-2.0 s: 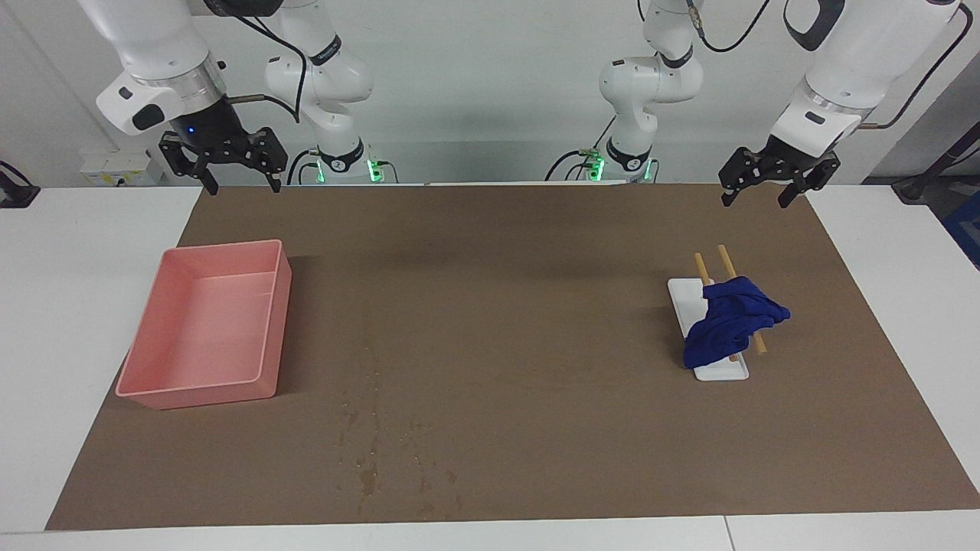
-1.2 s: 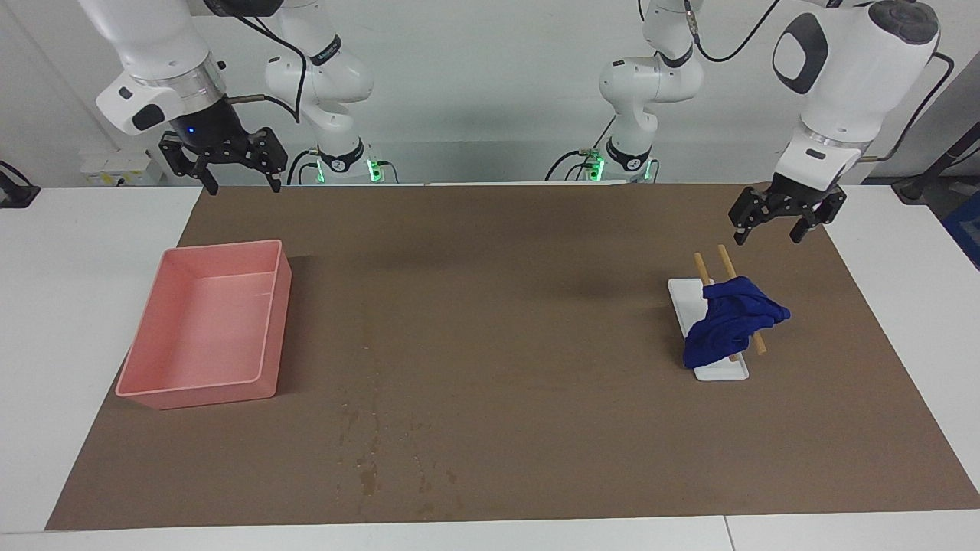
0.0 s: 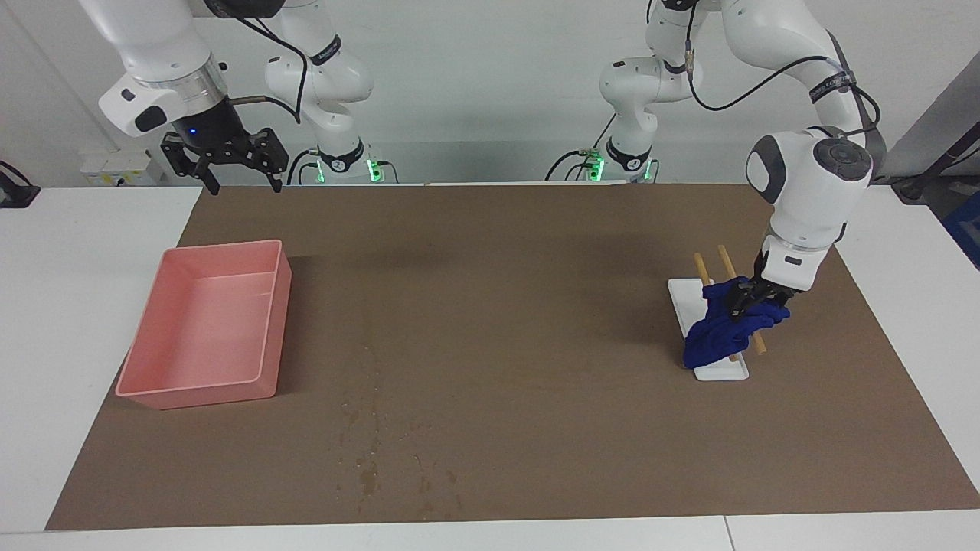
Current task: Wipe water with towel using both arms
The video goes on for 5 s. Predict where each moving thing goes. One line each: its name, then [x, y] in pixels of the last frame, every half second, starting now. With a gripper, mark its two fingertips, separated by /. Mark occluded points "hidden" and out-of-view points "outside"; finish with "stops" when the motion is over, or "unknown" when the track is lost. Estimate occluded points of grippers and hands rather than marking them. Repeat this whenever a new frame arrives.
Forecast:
blue towel: [732, 321] [729, 323] [730, 315] [695, 275] [606, 236] [523, 231] [488, 224] [465, 205] [466, 202] stops
robot's left gripper: [738, 319]/[778, 306] [746, 317]/[762, 312] [752, 305]/[762, 301] [713, 265]/[715, 259] [627, 228]/[628, 221] [535, 222]/[536, 214] [502, 212]/[503, 206] [478, 189]/[480, 185] [478, 189]/[480, 184] [478, 188]/[480, 184] [486, 194]/[497, 180]
robot's right gripper: [219, 191]/[277, 188] [219, 191]/[277, 188] [226, 190]/[283, 187] [257, 186]/[309, 185] [336, 185]/[375, 192] [408, 189]/[424, 206] [448, 191]/[448, 217] [464, 189]/[465, 214] [469, 198]/[471, 213] [469, 203]/[471, 209] [469, 198]/[473, 202]

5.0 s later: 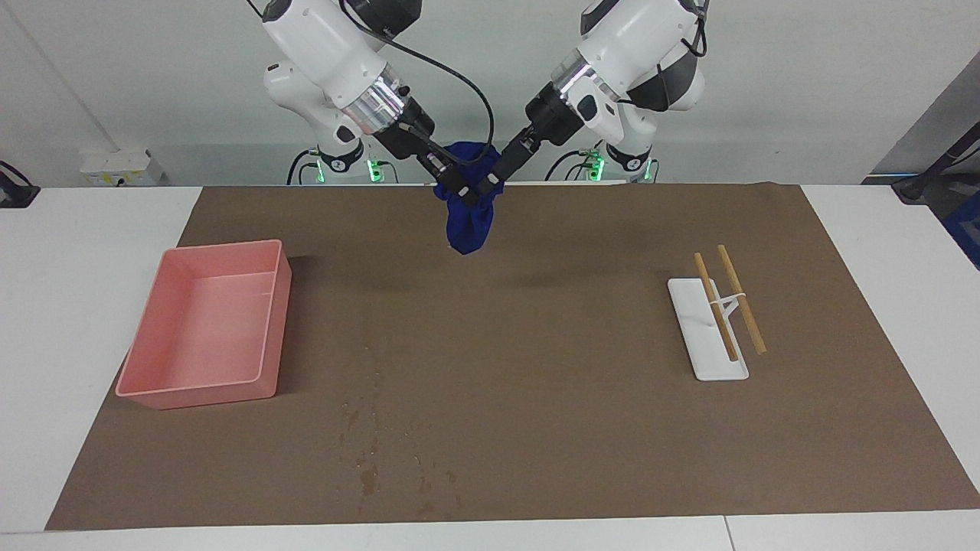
blue towel: [469, 196] [425, 199] [366, 210] [352, 240] [356, 269] [359, 297] [358, 325] [358, 358] [358, 391] stops
robot's left gripper: [484, 193]/[494, 179] [555, 217]/[579, 204] [668, 230]/[714, 225] [708, 212]/[762, 215] [715, 206]/[768, 209] stops
robot's right gripper: [469, 199]/[473, 203] [429, 198]/[437, 200] [366, 200]/[376, 199] [351, 224]/[361, 223] [357, 270]/[366, 268] [361, 299]/[370, 298] [360, 328]/[370, 326] [360, 359]/[370, 357] [363, 395]/[374, 393] [377, 403]/[387, 400] [379, 396]/[389, 393]

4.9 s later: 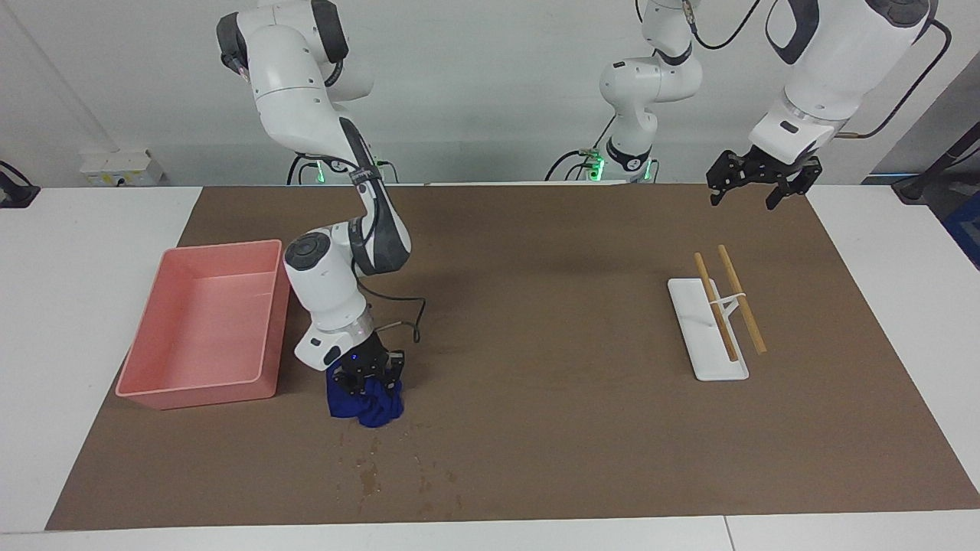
blue towel: [364, 398] [361, 373] [354, 341] [348, 313] [345, 304] [345, 314] [356, 334] [361, 340] [356, 333] [346, 316] [343, 308]
robot's right gripper: [379, 398]/[389, 396] [378, 369]/[387, 367] [376, 329]/[384, 326] [367, 296]/[375, 294] [359, 286]/[368, 284] [361, 310]/[370, 307] [366, 345]/[376, 342] [388, 350]/[397, 348] [376, 328]/[385, 325] [371, 298]/[379, 296] [363, 286]/[372, 284]

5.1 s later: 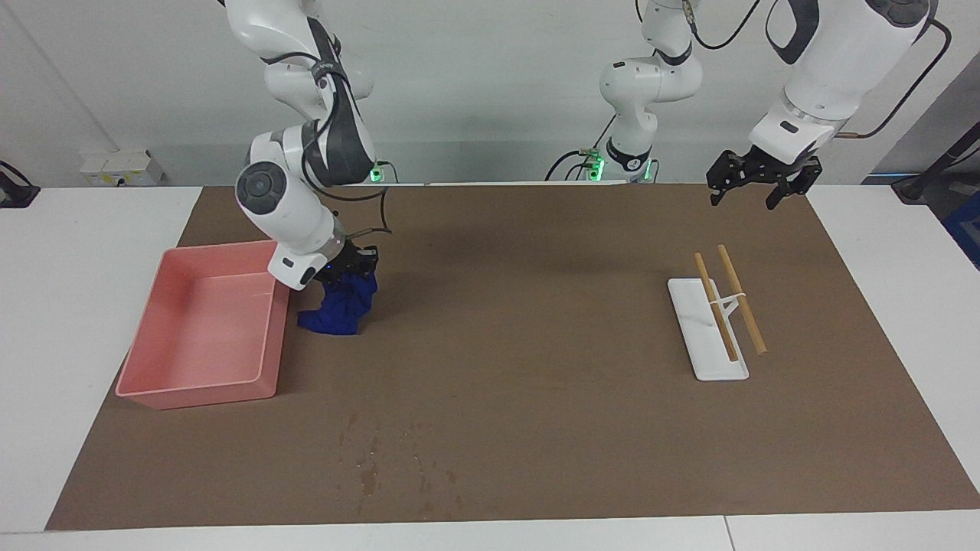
blue towel: [341, 305] [318, 240] [214, 213] [202, 266] [210, 290] [230, 314] stops
robot's right gripper: [355, 280]/[365, 278] [314, 224]/[325, 221] [212, 192]/[225, 189] [195, 245]/[207, 241] [186, 273]/[207, 266] [143, 253]/[202, 236] [152, 192]/[216, 177] [188, 182]/[247, 174] [223, 191]/[281, 184] [217, 210]/[276, 202] [222, 211]/[279, 203]

